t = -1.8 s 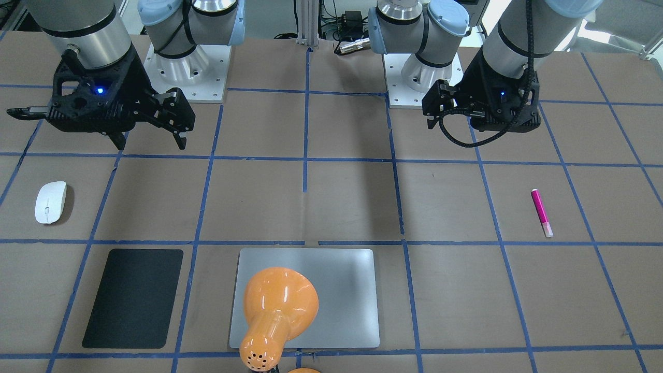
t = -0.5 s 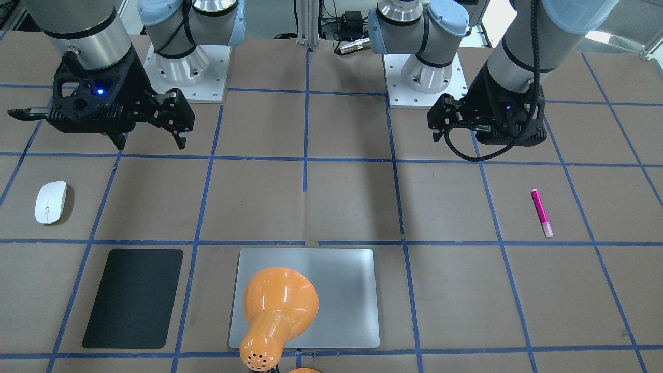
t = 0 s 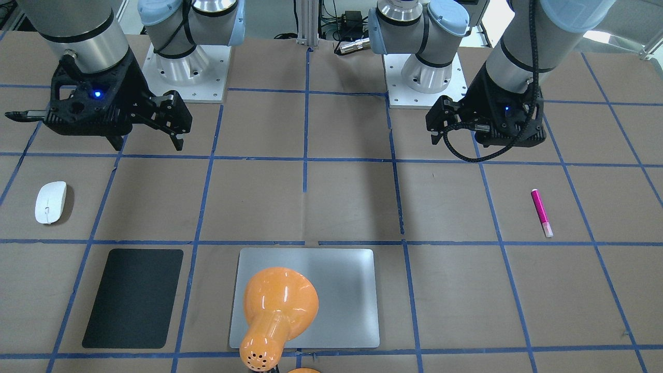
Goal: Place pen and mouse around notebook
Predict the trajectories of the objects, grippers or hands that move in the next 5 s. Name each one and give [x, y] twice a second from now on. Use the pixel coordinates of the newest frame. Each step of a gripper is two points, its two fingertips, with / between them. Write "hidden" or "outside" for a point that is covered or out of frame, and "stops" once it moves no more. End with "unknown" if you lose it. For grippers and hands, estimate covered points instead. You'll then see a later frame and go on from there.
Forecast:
white computer mouse: [51, 202] [51, 202] [51, 202] [51, 202] [51, 202] [51, 202] [51, 202] [43, 207] [32, 212] [62, 242] [94, 265]
pink marker pen: [542, 212] [542, 212] [542, 212] [542, 212] [542, 212] [542, 212] [542, 212] [541, 212] [540, 212] [538, 222] [508, 230]
robot's left gripper: [480, 145]/[434, 142] [484, 148]/[438, 146] [528, 162]/[485, 165] [586, 189]/[547, 190] [584, 206]/[550, 205] [559, 210]/[529, 210] [548, 214]/[529, 214] [546, 214]/[531, 214] [541, 214]/[535, 214] [542, 219]/[537, 220] [512, 241]/[507, 242]
robot's right gripper: [178, 146]/[123, 147] [120, 157]/[67, 160] [53, 181]/[1, 189] [39, 207]/outside [59, 198]/[18, 205] [67, 195]/[27, 201] [69, 194]/[30, 199] [66, 196]/[38, 199] [52, 200]/[24, 202] [78, 229]/[47, 231] [117, 277]/[87, 278]

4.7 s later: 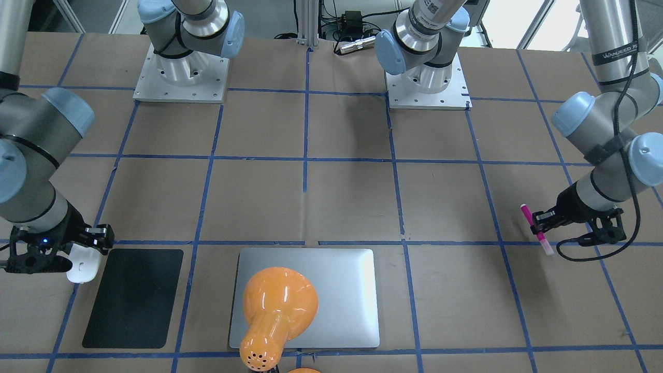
white computer mouse: [84, 260] [101, 268] [118, 277] [135, 285] stops
pink marker pen: [537, 229] [487, 231] [438, 234] [389, 236] [352, 225] [320, 215] [314, 214] [308, 212] stops
robot's left gripper: [537, 229]/[532, 230] [483, 244]/[478, 247] [413, 240]/[409, 243] [392, 236]/[387, 240] [348, 225]/[344, 230] [321, 214]/[319, 219] [310, 210]/[309, 215] [309, 209]/[307, 215] [311, 210]/[309, 216] [314, 203]/[308, 222] [350, 211]/[328, 237]
robot's right gripper: [103, 249]/[72, 250] [126, 286]/[98, 285] [148, 281]/[121, 280] [153, 278]/[126, 278] [155, 279]/[120, 278] [148, 278]/[104, 278] [159, 237]/[106, 241] [166, 161]/[108, 165] stops

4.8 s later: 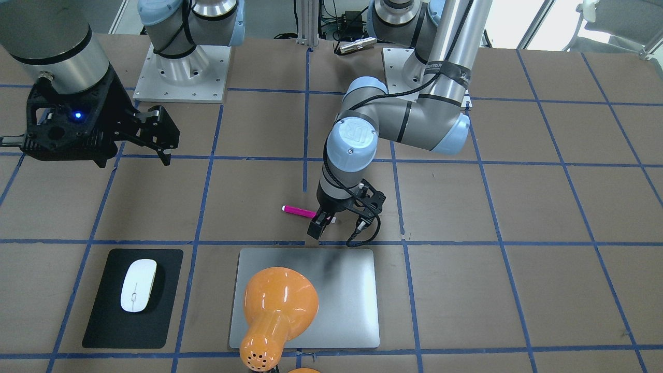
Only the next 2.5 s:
robot's left gripper: [337, 206]/[318, 234] [385, 218]/[354, 236] [432, 215]/[392, 222] [467, 204]/[425, 207] [485, 165]/[441, 168] [473, 134]/[427, 134]

